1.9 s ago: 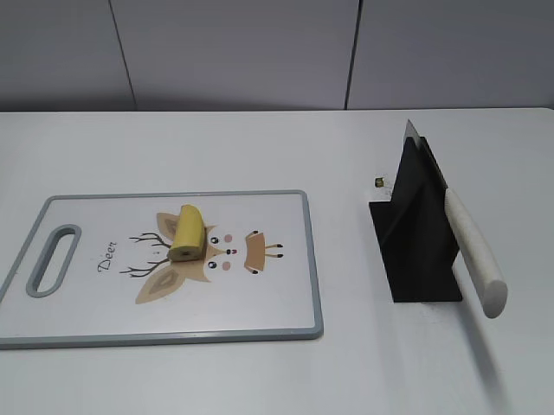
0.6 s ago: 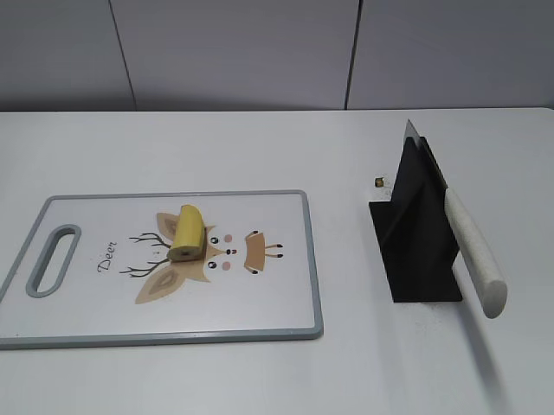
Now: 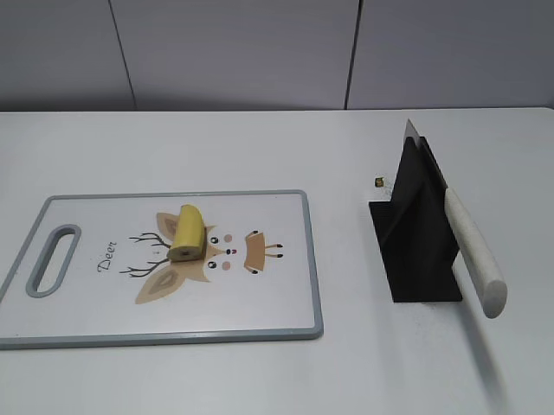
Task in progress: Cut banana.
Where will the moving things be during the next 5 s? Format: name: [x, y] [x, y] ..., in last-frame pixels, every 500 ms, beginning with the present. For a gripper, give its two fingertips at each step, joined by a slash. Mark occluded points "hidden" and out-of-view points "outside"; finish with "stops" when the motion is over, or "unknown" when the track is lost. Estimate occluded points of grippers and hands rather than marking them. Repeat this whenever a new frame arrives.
white-handled knife: [449, 212] [449, 212] [449, 212] [449, 212] [449, 212] [449, 212] [449, 212] [454, 208] [460, 203] [465, 199] [483, 171]
robot's right gripper: outside outside outside outside outside [484, 251]/[550, 241] [436, 276]/[496, 270] [435, 299]/[475, 296] [450, 297]/[469, 296] [461, 272]/[481, 273] [481, 242]/[501, 244]

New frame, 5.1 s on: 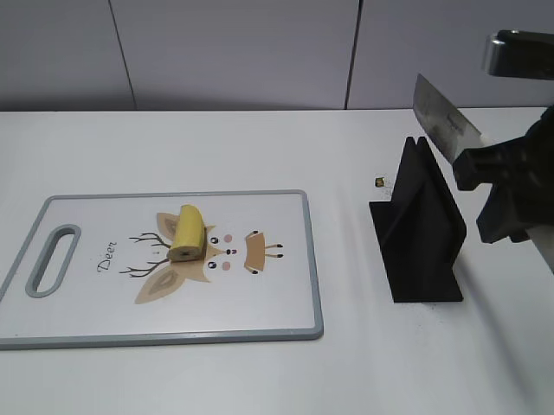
white-handled knife: [486, 167] [501, 132] [463, 77] [379, 91] [296, 106] [216, 120] [210, 131] [204, 141] [201, 149] [205, 146] [223, 162]
robot's left gripper: outside outside outside outside outside [59, 39]/[55, 92] [104, 108]/[95, 153] [107, 121]/[101, 152] [107, 139]/[100, 168] [107, 156]/[107, 158] [128, 173]/[128, 173]
robot's right gripper: [484, 238]/[505, 239] [508, 207]/[529, 208] [506, 158]/[523, 151] [445, 136]/[454, 123] [364, 115]/[366, 102] [311, 140]/[310, 128] [299, 150]/[297, 138] [286, 162]/[285, 151] [283, 165]/[282, 154] [281, 162]/[280, 151] [299, 183]/[299, 172]

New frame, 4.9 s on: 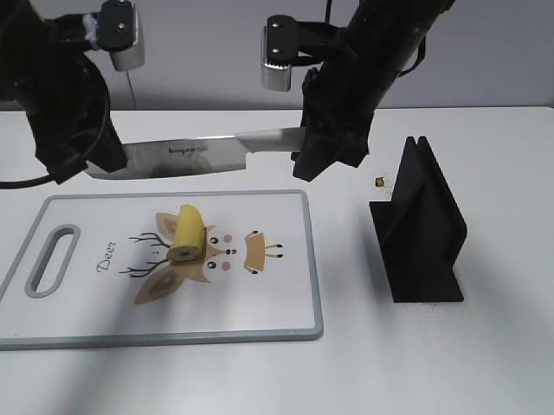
white-handled knife: [221, 153] [232, 192] [239, 201] [237, 208] [238, 213] [239, 214] [240, 230] [240, 233] [236, 224] [232, 213] [232, 194]
robot's left gripper: [122, 163]/[122, 163] [132, 203]/[132, 203] [141, 217]/[141, 217] [142, 218]/[142, 218] [141, 224]/[141, 224] [146, 231]/[146, 231] [148, 245]/[148, 245] [150, 250]/[150, 250] [144, 245]/[144, 245] [134, 221]/[134, 221] [130, 201]/[131, 205]
robot's right gripper: [295, 175]/[295, 165] [304, 217]/[303, 207] [305, 219]/[305, 208] [303, 229]/[303, 218] [301, 232]/[302, 222] [302, 231]/[303, 220] [302, 250]/[302, 240] [300, 259]/[301, 248] [299, 256]/[300, 245] [296, 233]/[297, 222] [301, 214]/[302, 202]

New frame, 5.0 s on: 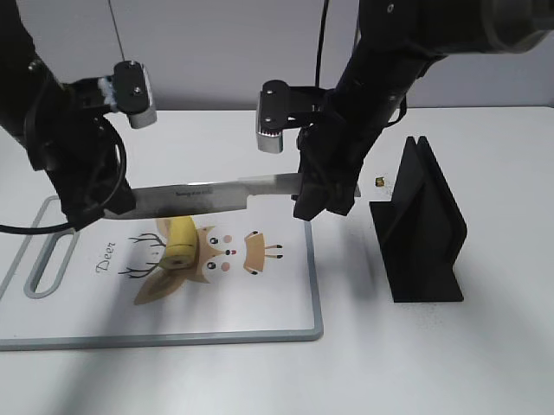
white-handled knife: [231, 195] [245, 173] [276, 146] [333, 114] [405, 93] [478, 73] [545, 102] [515, 125] [484, 148] [453, 170] [448, 177]
robot's left gripper: [131, 206]/[131, 208] [93, 98]/[104, 149] outside outside outside stops
robot's right gripper: [300, 216]/[301, 204] [311, 194]/[311, 183] [325, 159]/[328, 149] [359, 151]/[370, 145] [425, 131]/[442, 128] [506, 144]/[526, 142] outside [495, 187]/[515, 189] [461, 200]/[479, 200] [452, 219]/[469, 219] [446, 222]/[470, 222]

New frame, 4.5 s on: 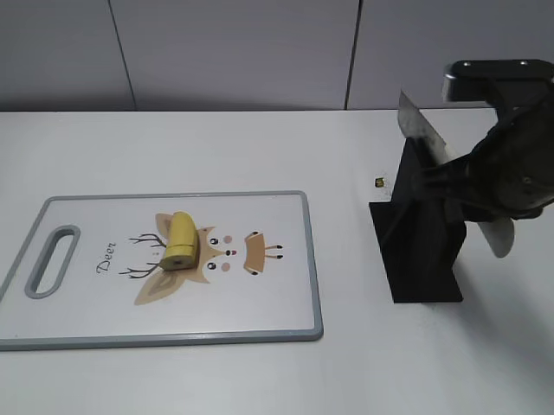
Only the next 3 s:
white-handled knife: [452, 171] [448, 177] [444, 183] [440, 189] stops
robot's right gripper: [452, 220]/[469, 220] [445, 222]/[471, 222] [435, 195]/[508, 193] [523, 209]/outside outside outside outside

